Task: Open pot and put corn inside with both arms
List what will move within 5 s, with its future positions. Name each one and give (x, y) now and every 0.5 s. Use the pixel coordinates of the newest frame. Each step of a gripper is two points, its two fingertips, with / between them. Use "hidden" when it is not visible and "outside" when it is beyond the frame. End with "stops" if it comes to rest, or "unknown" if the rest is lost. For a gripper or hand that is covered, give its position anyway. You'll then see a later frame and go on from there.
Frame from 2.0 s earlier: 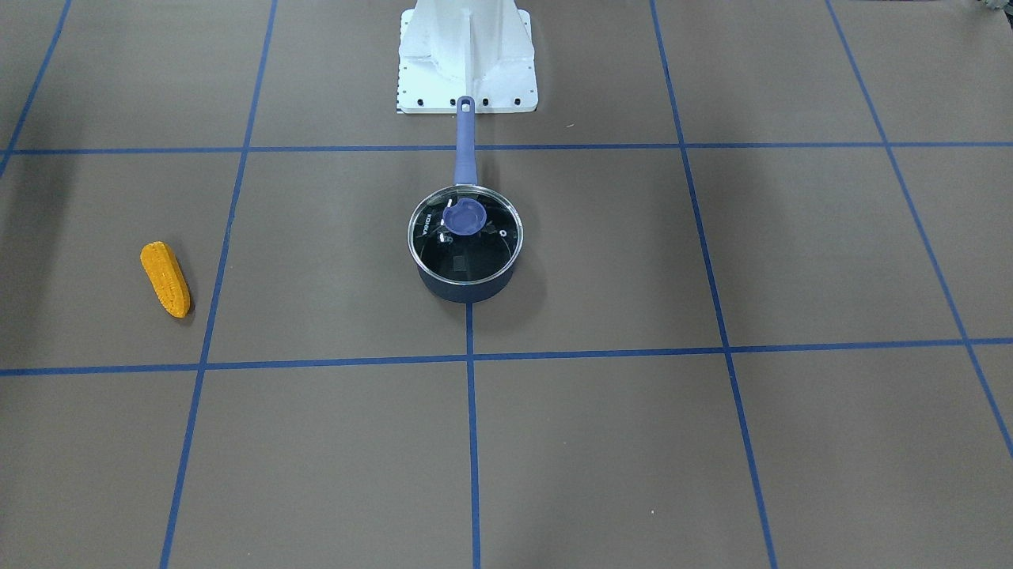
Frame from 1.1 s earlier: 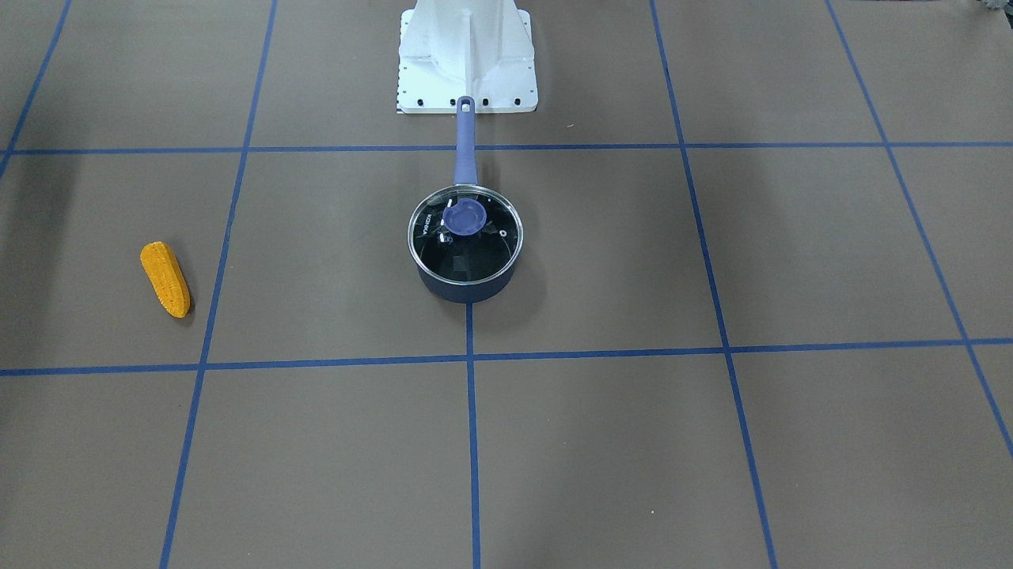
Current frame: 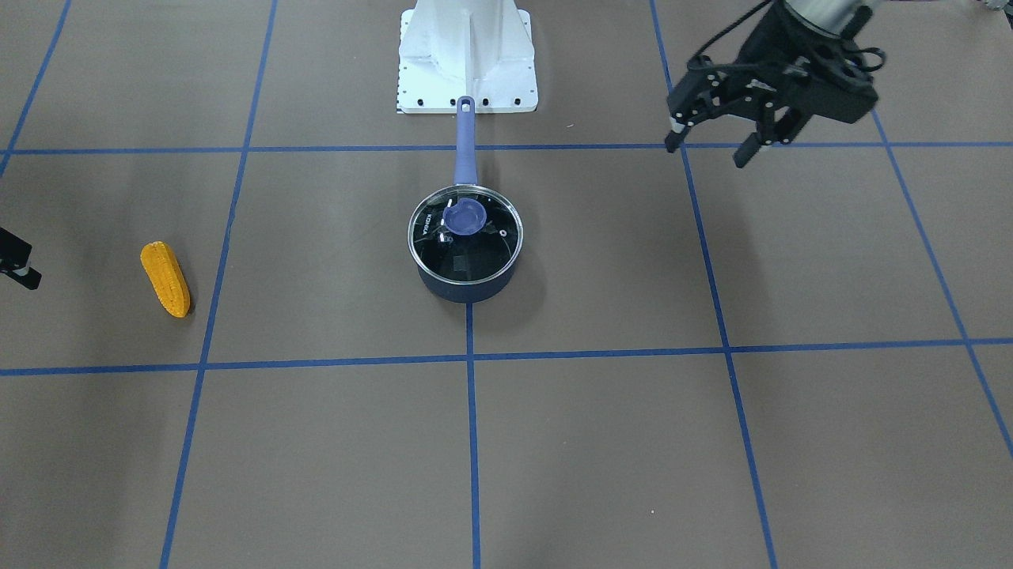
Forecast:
yellow corn cob: (165, 278) (165, 278) (165, 278) (165, 278) (165, 278) (164, 279) (161, 281) (161, 280) (156, 280) (151, 285) (146, 291)
robot's left gripper: (734, 164)/(671, 149) (608, 126)/(542, 117) (542, 147)/(476, 142) (512, 174)/(445, 174) (510, 188)/(444, 189) (511, 205)/(445, 206) (508, 222)/(444, 224) (509, 231)/(445, 234) (504, 226)/(443, 229) (495, 217)/(436, 219) (489, 224)/(437, 225)
robot's right gripper: (37, 285)/outside (127, 286)/(59, 300) (166, 287)/(102, 303) (191, 301)/(133, 319) (199, 297)/(141, 314) (187, 282)/(131, 299) (181, 283)/(150, 293) (184, 281)/(158, 289) (175, 277)/(148, 285) (170, 285)/(142, 293) (168, 288)/(140, 296)

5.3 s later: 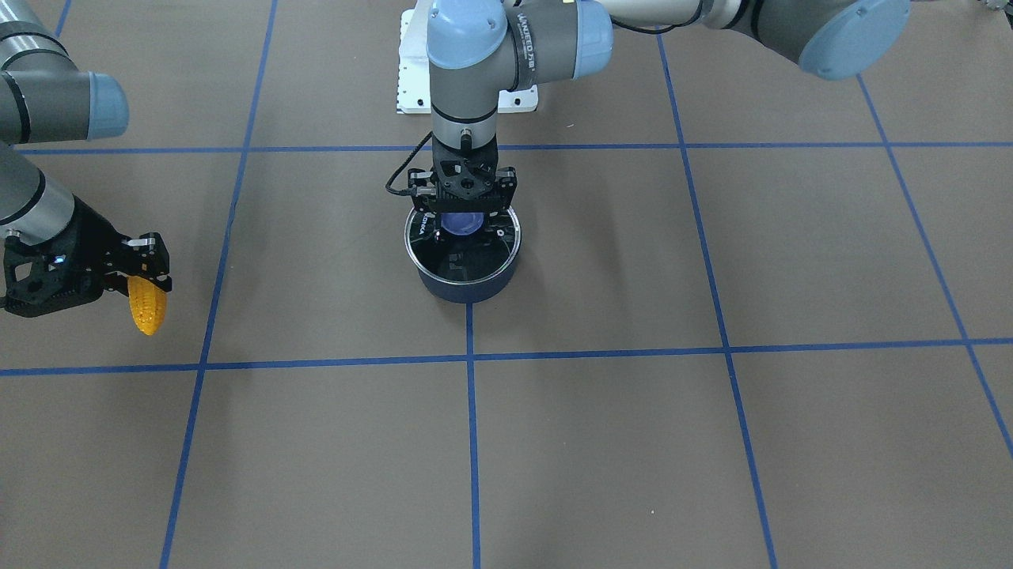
yellow corn cob: (142, 294) (161, 294) (201, 284) (256, 269) (330, 240) (410, 204) (447, 192) (455, 204) (457, 225) (459, 246) (465, 247)
glass lid with blue knob: (462, 234) (499, 230) (594, 246) (716, 274) (790, 291) (848, 303) (869, 279) (868, 270) (863, 269) (858, 269) (849, 274)
robot's left gripper: (482, 226)/(441, 227) (502, 220)/(459, 219) (615, 232)/(571, 226) (740, 266)/(694, 257) (836, 308)/(792, 296) (882, 309)/(842, 295) (897, 277)/(858, 263) (899, 261)/(861, 248) (897, 260)/(859, 247) (881, 269)/(844, 256) (869, 277)/(832, 264)
robot's right gripper: (168, 288)/(140, 296) (178, 289)/(149, 296) (223, 276)/(192, 283) (277, 262)/(247, 267) (344, 240)/(313, 242) (431, 201)/(403, 201) (465, 189)/(438, 189) (472, 208)/(446, 209) (475, 236)/(448, 236) (475, 245)/(448, 244) (477, 245)/(450, 244)

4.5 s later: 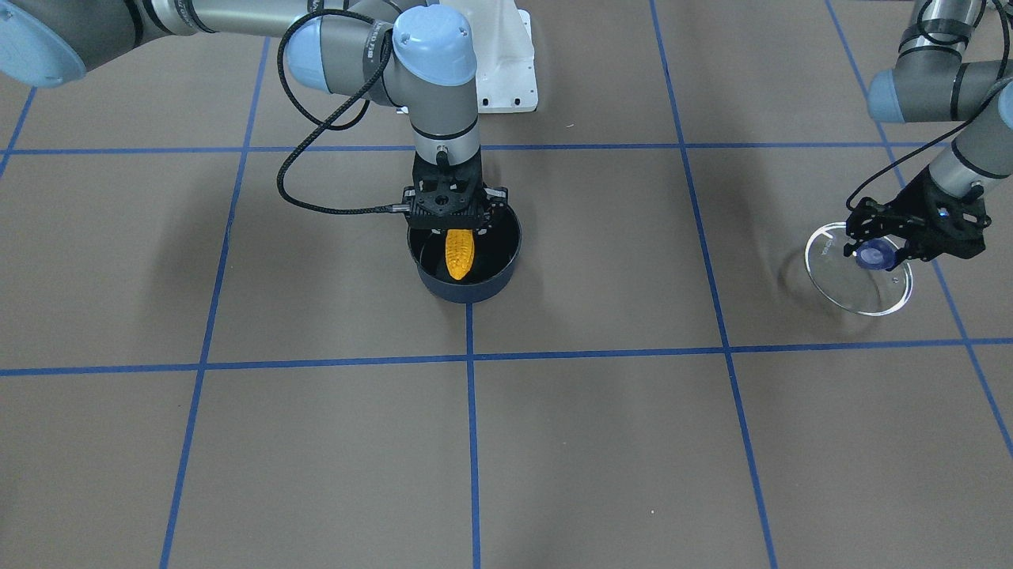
yellow corn cob: (459, 247) (466, 247) (472, 248) (476, 248) stops
glass lid with blue knob: (858, 269) (849, 274) (840, 278) stops
robot's left gripper: (881, 269)/(844, 256) (869, 277)/(832, 264) (866, 278)/(830, 265) (868, 279)/(827, 264) (870, 278)/(819, 257) (914, 288)/(859, 264) (1001, 297)/(940, 273) outside outside outside outside
robot's right gripper: (475, 245)/(448, 244) (477, 245)/(450, 244) (487, 244)/(440, 243) (493, 242)/(433, 242) (478, 251)/(415, 254) (330, 303)/(256, 311) (146, 338)/(61, 349) outside outside outside outside

